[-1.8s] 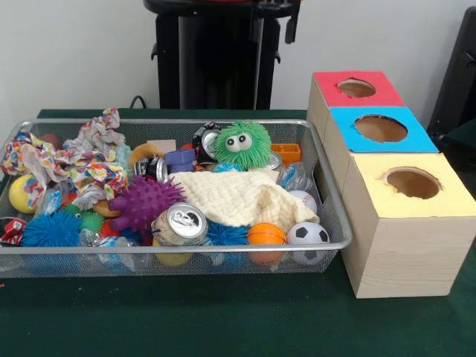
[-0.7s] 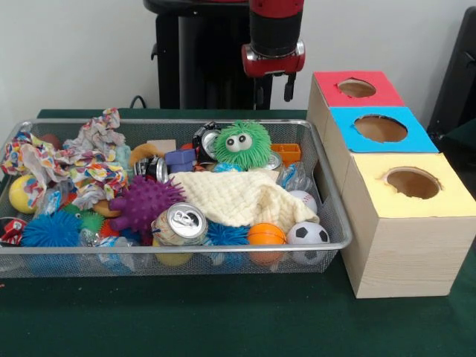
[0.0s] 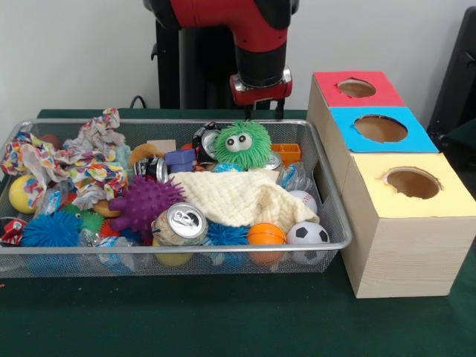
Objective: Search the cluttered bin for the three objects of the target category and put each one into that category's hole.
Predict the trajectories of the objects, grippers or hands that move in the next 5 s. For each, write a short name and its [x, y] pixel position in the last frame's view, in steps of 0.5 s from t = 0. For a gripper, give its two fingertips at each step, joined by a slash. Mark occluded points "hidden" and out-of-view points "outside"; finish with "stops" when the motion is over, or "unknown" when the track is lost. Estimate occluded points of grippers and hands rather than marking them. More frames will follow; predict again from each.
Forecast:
gripper: [274, 125]/[253, 129] [268, 131]/[247, 136] [263, 130]/[243, 137] [260, 119]/[240, 125] [261, 96]/[239, 101] [273, 88]/[250, 93] [292, 101]/[269, 107] [303, 119]/[281, 126] [311, 135]/[288, 143] [297, 145]/[272, 152] [291, 142]/[267, 150]

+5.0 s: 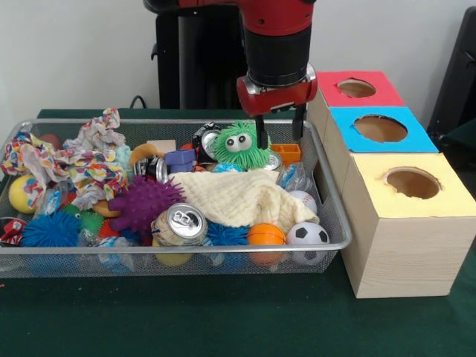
gripper: [291, 142]/[267, 150] [287, 142]/[262, 150] [264, 146]/[239, 154] [239, 151]/[213, 159] [220, 153]/[193, 160] [214, 153]/[188, 160] [211, 143]/[185, 150] [208, 133]/[184, 140] [209, 135]/[185, 142] [210, 136]/[187, 143] [206, 136]/[182, 143]

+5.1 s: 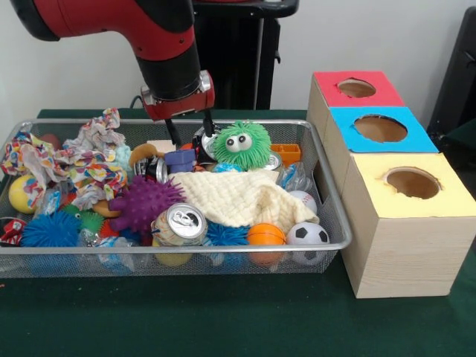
gripper: [205, 139]/[181, 146] [192, 160]/[167, 168] [180, 178]/[153, 188] [176, 183]/[148, 193] [191, 178]/[164, 189] [183, 176]/[155, 187] [138, 172]/[109, 182] [93, 157]/[63, 166] [82, 122]/[54, 129] [100, 98]/[73, 105] [133, 91]/[109, 98]

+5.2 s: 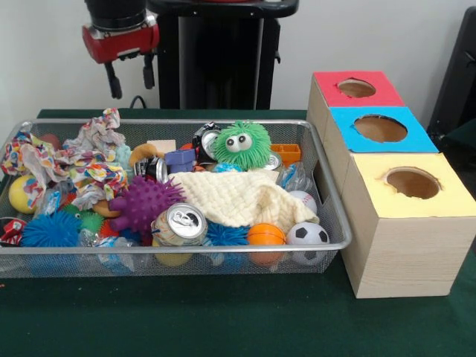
gripper: [144, 91]/[120, 99] [168, 98]/[146, 106] [183, 107]/[162, 117] [187, 109]/[167, 119] [188, 108]/[168, 118] [185, 107]/[164, 116] [186, 108]/[165, 117] [189, 110]/[168, 120] [202, 119]/[183, 131] [216, 130]/[200, 142] [224, 140]/[207, 152]

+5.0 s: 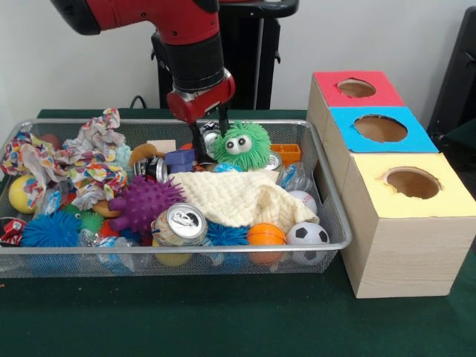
gripper: [223, 142]/[207, 154] [213, 159]/[195, 171] [198, 170]/[178, 182] [192, 175]/[170, 187] [188, 178]/[167, 190] [183, 172]/[161, 184] [178, 163]/[155, 172] [169, 161]/[144, 167] [166, 158]/[142, 165] [168, 155]/[144, 161] [178, 155]/[154, 161]

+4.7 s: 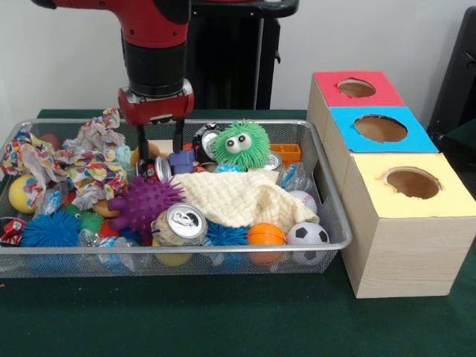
gripper: [172, 155]/[148, 161] [178, 156]/[154, 162] [170, 166]/[145, 172] [167, 177]/[141, 183] [173, 185]/[148, 192] [178, 184]/[153, 191] [184, 182]/[158, 189] [183, 174]/[157, 182] [129, 150]/[101, 156] [106, 129]/[79, 133] [120, 118]/[94, 122]

